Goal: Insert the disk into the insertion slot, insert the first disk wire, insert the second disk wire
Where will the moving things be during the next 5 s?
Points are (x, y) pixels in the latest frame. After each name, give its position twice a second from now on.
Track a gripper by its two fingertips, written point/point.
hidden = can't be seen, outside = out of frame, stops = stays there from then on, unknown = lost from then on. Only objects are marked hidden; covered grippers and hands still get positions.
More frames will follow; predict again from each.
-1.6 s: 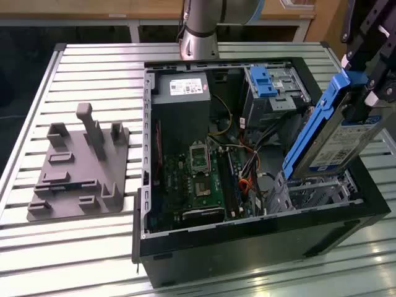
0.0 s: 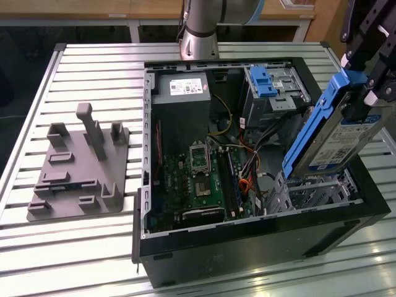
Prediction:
hard disk in blue caddy: (340, 128) (339, 125) (338, 121) (338, 120) (339, 120) (340, 120) (341, 119) (342, 120) (345, 120) (348, 121) (350, 121)
gripper: (339, 90)/(352, 105) (337, 87)/(350, 102) (335, 84)/(347, 100) (335, 84)/(347, 100) (336, 84)/(348, 100) (338, 84)/(350, 99) (338, 84)/(351, 100) (339, 84)/(351, 100) (342, 84)/(354, 99) (347, 84)/(359, 99) (348, 84)/(361, 99)

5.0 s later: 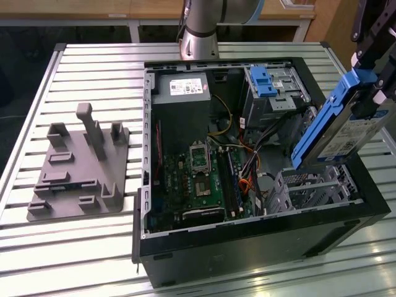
hard disk in blue caddy: (350, 121) (349, 122) (348, 123) (348, 124) (347, 126) (346, 127) (344, 129) (343, 131) (342, 132) (341, 134) (340, 135)
gripper: (348, 84)/(361, 99) (348, 85)/(360, 100) (348, 86)/(360, 101) (347, 87)/(359, 102) (346, 90)/(358, 104) (345, 92)/(356, 107) (344, 94)/(355, 109) (342, 96)/(354, 111) (341, 98)/(353, 112) (341, 99)/(352, 114) (339, 101)/(351, 116)

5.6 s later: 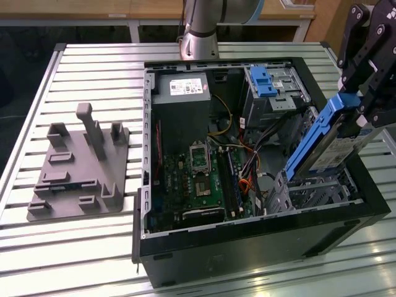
hard disk in blue caddy: (339, 136) (338, 137) (337, 138) (337, 139) (336, 140) (335, 141) (334, 142) (334, 143) (333, 145) (331, 148) (329, 152)
gripper: (338, 103)/(349, 118) (337, 104)/(348, 118) (336, 105)/(347, 119) (336, 106)/(347, 121) (335, 108)/(346, 122) (334, 109)/(345, 123) (334, 110)/(345, 124) (333, 111)/(344, 126) (332, 113)/(343, 128) (331, 116)/(341, 130) (329, 120)/(339, 133)

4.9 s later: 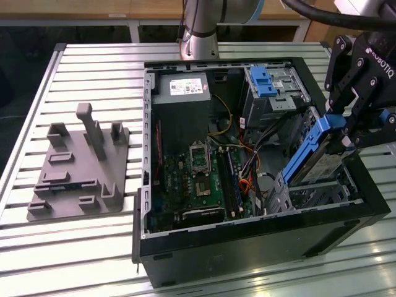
hard disk in blue caddy: (329, 151) (327, 154) (318, 167) (299, 194) stops
gripper: (329, 119)/(340, 133) (327, 123)/(337, 137) (325, 127)/(335, 141) (321, 123)/(338, 146) (321, 121)/(339, 147) (321, 121)/(339, 147) (321, 121)/(339, 147) (320, 121)/(339, 147) (319, 121)/(338, 146) (318, 120)/(338, 143) (317, 120)/(338, 142)

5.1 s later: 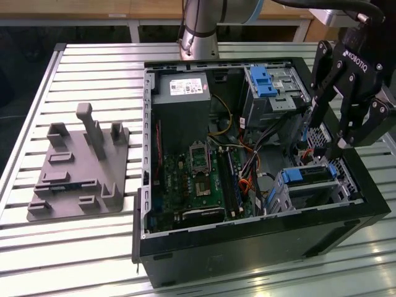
gripper: (317, 120)/(338, 141) (318, 118)/(338, 139) (323, 116)/(343, 136) (330, 116)/(350, 136) (331, 120)/(352, 139) (330, 123)/(349, 142) (325, 120)/(343, 138) (324, 119)/(342, 136) (326, 122)/(343, 137) (327, 126)/(340, 138) (327, 126)/(339, 138)

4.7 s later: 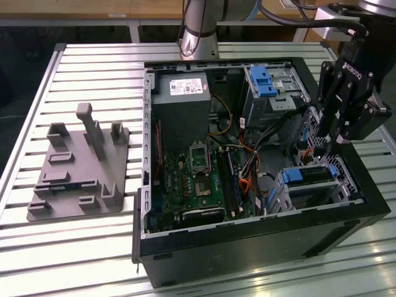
gripper: (327, 126)/(339, 138) (326, 127)/(339, 139) (326, 129)/(338, 141) (325, 129)/(337, 141) (326, 132)/(335, 141) (325, 132)/(334, 142) (325, 133)/(334, 142) (324, 134)/(334, 143) (324, 134)/(333, 143) (326, 137)/(330, 141) (327, 138)/(329, 140)

